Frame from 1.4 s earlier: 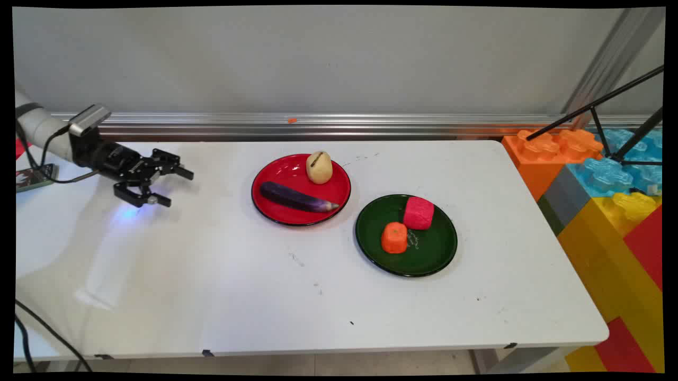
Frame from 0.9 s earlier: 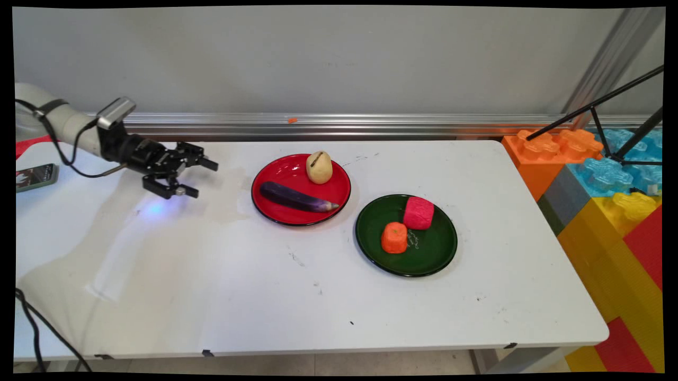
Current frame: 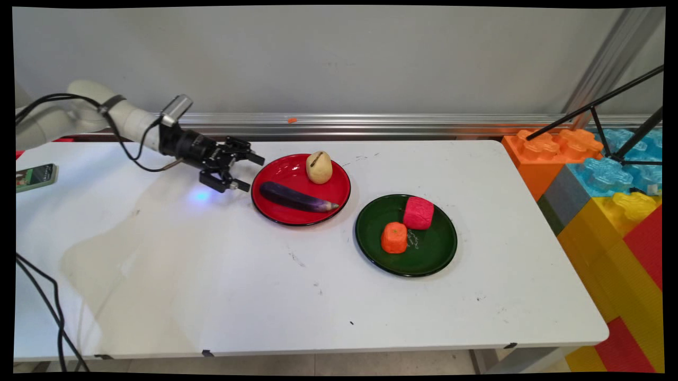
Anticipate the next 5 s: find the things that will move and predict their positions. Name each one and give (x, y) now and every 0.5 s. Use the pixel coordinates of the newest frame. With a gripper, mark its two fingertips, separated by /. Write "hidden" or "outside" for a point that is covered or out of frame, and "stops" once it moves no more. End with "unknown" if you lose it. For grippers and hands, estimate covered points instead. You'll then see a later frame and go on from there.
purple eggplant: (297, 198) (297, 198) (297, 198) (297, 198) (297, 198) (300, 194) (303, 191) (302, 186) (299, 186) (291, 196) (276, 216)
robot gripper: (264, 162)/(249, 188) (276, 169)/(262, 195) (282, 174)/(268, 199) (286, 176)/(273, 202) (291, 179)/(277, 203) (293, 182)/(284, 197) (293, 179)/(287, 193) (292, 176)/(286, 190) (290, 176)/(283, 190) (281, 185)/(274, 199) (266, 204)/(257, 219)

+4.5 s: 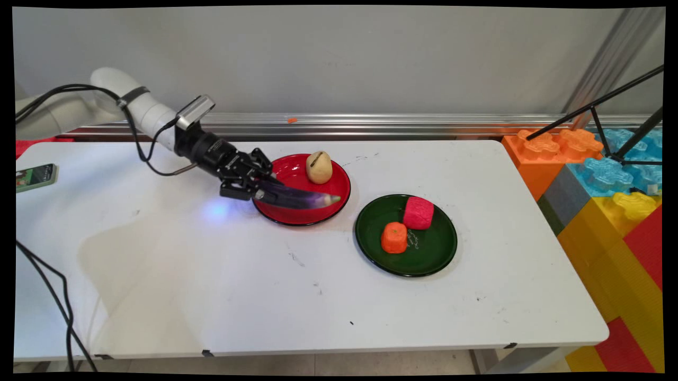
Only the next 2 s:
purple eggplant: (290, 197) (276, 217) (268, 238) (268, 251) (267, 261)
robot gripper: (281, 185)/(273, 200) (265, 205)/(257, 220) (258, 224)/(249, 240) (259, 238)/(250, 253) (258, 248)/(248, 262)

